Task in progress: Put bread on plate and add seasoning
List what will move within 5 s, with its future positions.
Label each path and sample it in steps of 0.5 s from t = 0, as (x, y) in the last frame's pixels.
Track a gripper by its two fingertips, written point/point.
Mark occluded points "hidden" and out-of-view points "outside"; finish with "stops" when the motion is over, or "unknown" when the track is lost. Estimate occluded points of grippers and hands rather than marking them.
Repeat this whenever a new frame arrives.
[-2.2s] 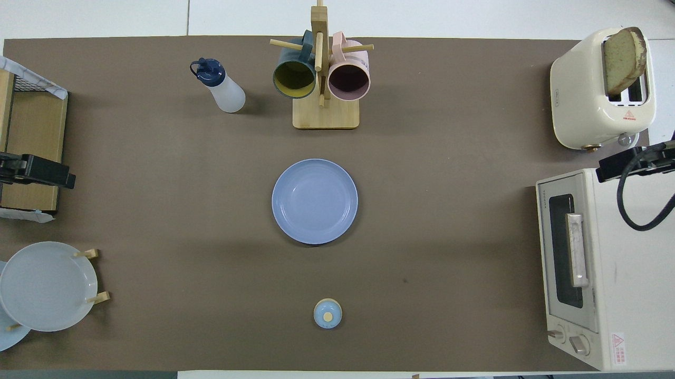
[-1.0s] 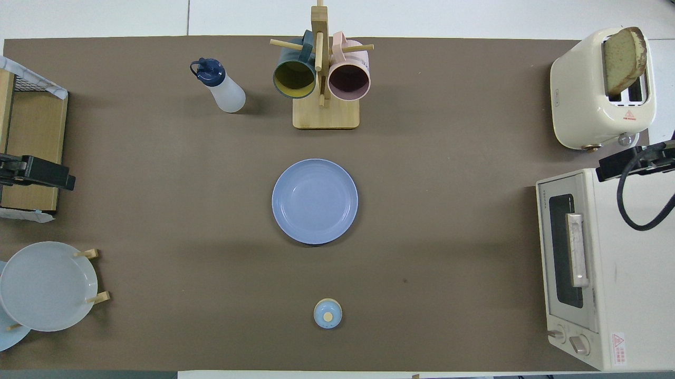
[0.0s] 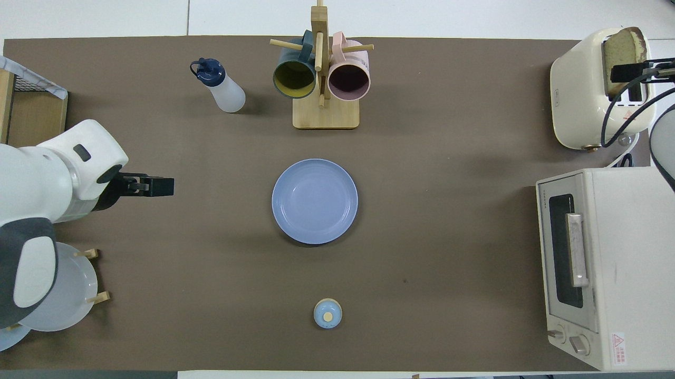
slice of bread: (623, 63) (623, 63) (624, 62) (633, 50) (524, 112) (414, 170) (343, 194) (314, 198) (315, 201) (314, 205) (319, 205)
robot's left gripper: (167, 182)/(117, 178) (205, 161)/(161, 158) (227, 148)/(188, 146) (238, 136)/(202, 135) (237, 119)/(200, 119) (245, 113)/(208, 113) (245, 104)/(208, 104) (241, 92)/(204, 94) (243, 86)/(206, 87) stops
robot's right gripper: (671, 66)/(616, 71) (666, 53)/(614, 60) (645, 53)/(625, 57) (656, 44)/(652, 46) (556, 92)/(551, 95) (417, 161)/(413, 162) (335, 196)/(332, 197) (322, 196)/(319, 196) (319, 201)/(316, 201) (321, 206)/(318, 206) (337, 202)/(326, 203)

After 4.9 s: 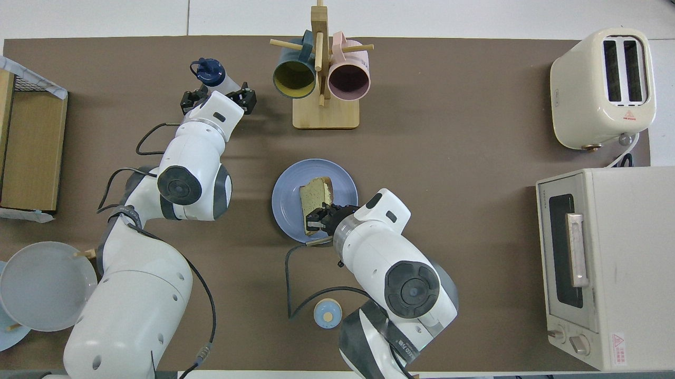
slice of bread: (316, 205) (327, 203) stops
seasoning bottle with blue cap: (220, 86) (221, 86) (216, 83) (205, 83) (191, 86) (181, 104) (203, 174) (219, 208) (218, 212) (227, 217) (227, 222)
robot's left gripper: (244, 83)/(206, 84) (239, 83)/(211, 84) (230, 82)/(210, 83) (212, 67)/(193, 68) (206, 82)/(186, 77) (187, 143)/(171, 128) (197, 207)/(190, 186) (217, 227)/(213, 205) (214, 231)/(210, 208) (223, 236)/(220, 213) (224, 239)/(220, 216)
robot's right gripper: (328, 205)/(325, 206) (352, 198)/(319, 200) (396, 171)/(348, 172) (518, 164)/(460, 170) (620, 171)/(559, 176) (630, 162)/(571, 167) (649, 167)/(588, 172) (646, 167)/(584, 173) (534, 173)/(483, 180) (372, 207)/(315, 209) (292, 226)/(263, 228)

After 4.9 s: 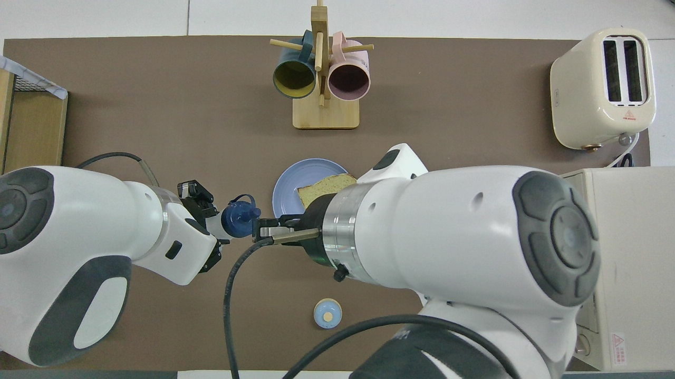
seasoning bottle with blue cap: (227, 222) (227, 222) (227, 222) (227, 222) (227, 222) (227, 222) (229, 221) (227, 219) (220, 210) (243, 203) (263, 208)
robot's left gripper: (223, 239)/(220, 215) (224, 239)/(221, 216) (225, 239)/(221, 216) (225, 239)/(221, 216) (225, 239)/(221, 216) (225, 238)/(221, 215) (227, 237)/(222, 214) (224, 236)/(219, 213) (205, 219)/(202, 196) (237, 211)/(235, 190) (256, 215)/(257, 194)
robot's right gripper: (299, 226)/(264, 228) (275, 219)/(251, 219) (265, 221)/(243, 221) (266, 216)/(249, 215) (262, 215)/(254, 215) (261, 212)/(257, 212) (269, 192)/(263, 190) (361, 159)/(316, 156) (556, 150)/(503, 152) (628, 175)/(568, 179) (639, 175)/(579, 177)

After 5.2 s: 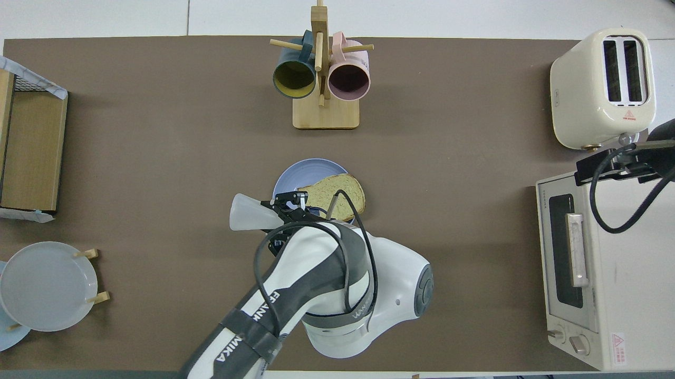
seasoning bottle with blue cap: (270, 214) (264, 216) (255, 213) (249, 201) (246, 195) (240, 183) (250, 189) (251, 189) (234, 170) (256, 185) (239, 174)
robot's left gripper: (261, 222)/(263, 202) (250, 227)/(252, 206) (247, 214)/(249, 194) (239, 209)/(242, 190) (236, 196)/(239, 176) (220, 179)/(223, 159) (265, 213)/(271, 194) (230, 180)/(233, 160) (229, 174)/(232, 155) (263, 203)/(269, 184) (227, 178)/(230, 159)
robot's right gripper: (639, 175)/(580, 178) (645, 175)/(586, 178) (654, 173)/(595, 176) stops

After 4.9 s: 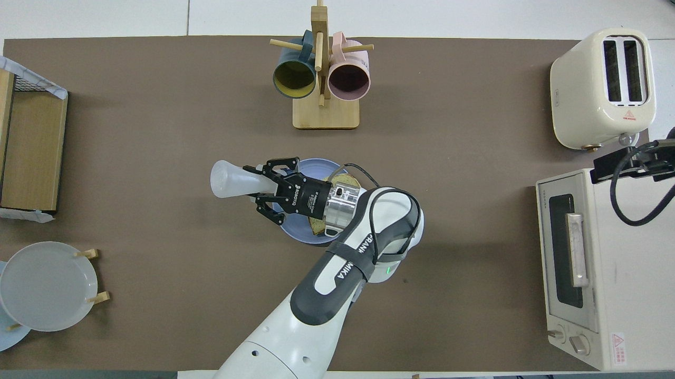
seasoning bottle with blue cap: (247, 181) (220, 158) (219, 157) (206, 148) hidden (186, 102) (189, 95) (190, 93) (196, 96) (205, 99) (208, 100)
robot's left gripper: (240, 188)/(244, 169) (211, 165)/(210, 144) (214, 166)/(208, 145) (182, 153)/(169, 131) (178, 134)/(158, 116) (196, 110)/(173, 101) (207, 96)/(186, 96) (206, 92)/(186, 93) (212, 96)/(194, 96) (218, 100)/(201, 98) (217, 97)/(200, 95)

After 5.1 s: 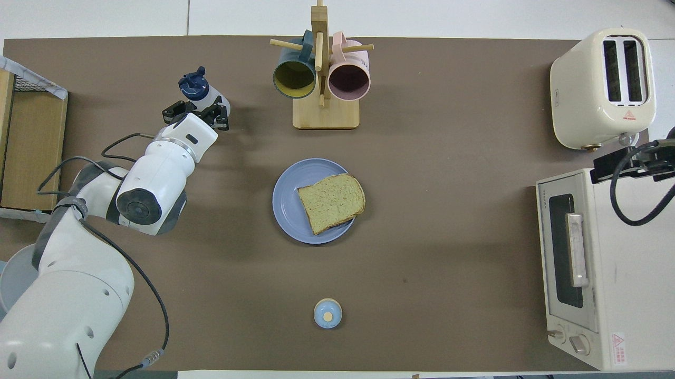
robot's left gripper: (217, 97)/(200, 95) (219, 98)/(196, 96) (222, 103)/(185, 99) (218, 106)/(181, 103) (209, 124)/(171, 121) (221, 139)/(181, 136) (224, 155)/(178, 151) (197, 145)/(143, 142) (119, 148)/(58, 141) (75, 162)/(13, 157) (64, 167)/(5, 168)

